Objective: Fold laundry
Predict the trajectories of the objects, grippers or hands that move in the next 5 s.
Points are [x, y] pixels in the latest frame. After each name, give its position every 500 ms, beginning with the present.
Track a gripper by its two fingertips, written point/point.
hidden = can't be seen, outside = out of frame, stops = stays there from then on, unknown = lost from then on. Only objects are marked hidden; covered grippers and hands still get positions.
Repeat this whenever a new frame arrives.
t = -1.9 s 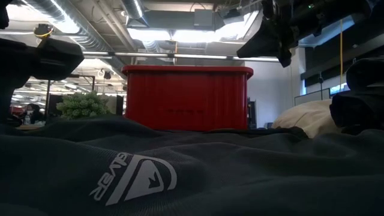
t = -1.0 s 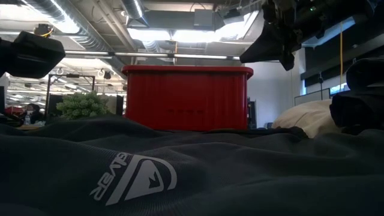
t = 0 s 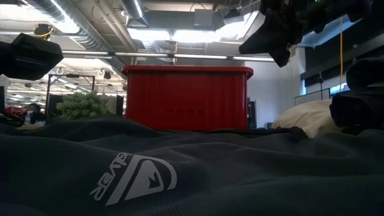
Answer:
left gripper: outside outside outside outside outside [10, 122]/[0, 122] [14, 106]/[0, 103] [19, 114]/[0, 112] [18, 129]/[0, 130] [13, 135]/[0, 136] [14, 135]/[4, 136]

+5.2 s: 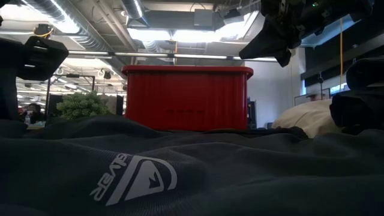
right gripper: [240, 57]/[283, 67] [240, 57]/[283, 67] [238, 48]/[275, 63] [237, 38]/[267, 60] [246, 87]/[263, 99] [259, 132]/[268, 136] [265, 139]/[273, 143] [266, 140]/[275, 144] stops

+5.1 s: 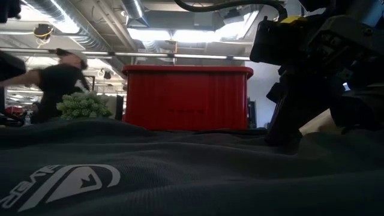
right gripper: [266, 142]/[277, 145] [266, 142]/[277, 145] [266, 142]/[277, 145] [266, 142]/[277, 145] [266, 142]/[277, 145] [266, 142]/[277, 145] [257, 119]/[262, 123] [289, 70]/[319, 91] [326, 110]/[352, 123] [338, 131]/[360, 139] [311, 92]/[345, 106]

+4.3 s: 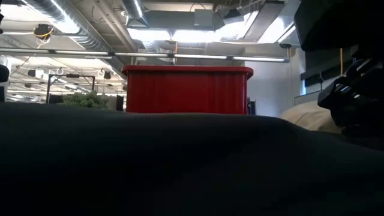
dark gray shorts with logo: [182, 161] [184, 164] [185, 167] [186, 169] [186, 169] [186, 169] [186, 169] [186, 169] [186, 169] [185, 169] [188, 122]
right gripper: [348, 147]/[366, 153] [322, 108]/[351, 119] [296, 68]/[336, 85] [280, 44]/[317, 60] [280, 43]/[293, 50] [315, 48]/[336, 61] [348, 94]/[367, 104] [352, 127]/[369, 134] [352, 150]/[367, 155] [364, 145]/[374, 148] outside

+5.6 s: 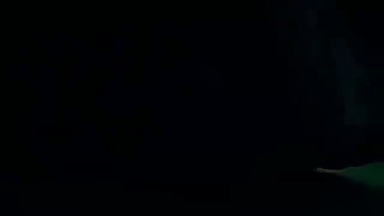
dark gray shorts with logo: [186, 96] [179, 92] [171, 88] [163, 86] [159, 107] [159, 122] [158, 128] stops
left gripper: outside outside outside outside [115, 50]/[110, 53] [121, 82]/[117, 84] [124, 96]/[120, 98] [128, 94]/[123, 97] [127, 119]/[121, 121] [134, 126]/[127, 128] [142, 107]/[137, 111]
right gripper: outside outside outside outside [264, 53]/[269, 57] [262, 90]/[266, 94] [264, 102]/[268, 107] [265, 105]/[269, 109] [265, 105]/[269, 109] [268, 105]/[272, 110] [269, 104]/[276, 108]

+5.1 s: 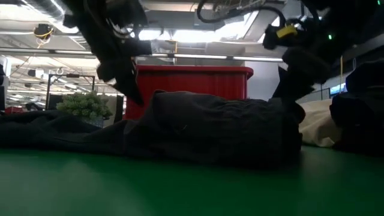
left gripper: [143, 103]/[139, 106] [124, 95]/[118, 99] [104, 104]/[90, 108] [79, 130]/[55, 131] [81, 124]/[61, 127] [82, 118]/[68, 123] [90, 110]/[78, 114] [88, 109]/[77, 113] [90, 106]/[81, 111] [84, 106]/[78, 110] [79, 106]/[72, 110]
right gripper: [269, 103]/[277, 108] [259, 71]/[264, 75] [221, 61]/[229, 77] [234, 106]/[247, 112] [241, 103]/[253, 111] [247, 100]/[258, 110] [246, 87]/[253, 97] [246, 87]/[253, 96] [240, 85]/[247, 90] [229, 88]/[238, 92] [233, 93]/[242, 97]

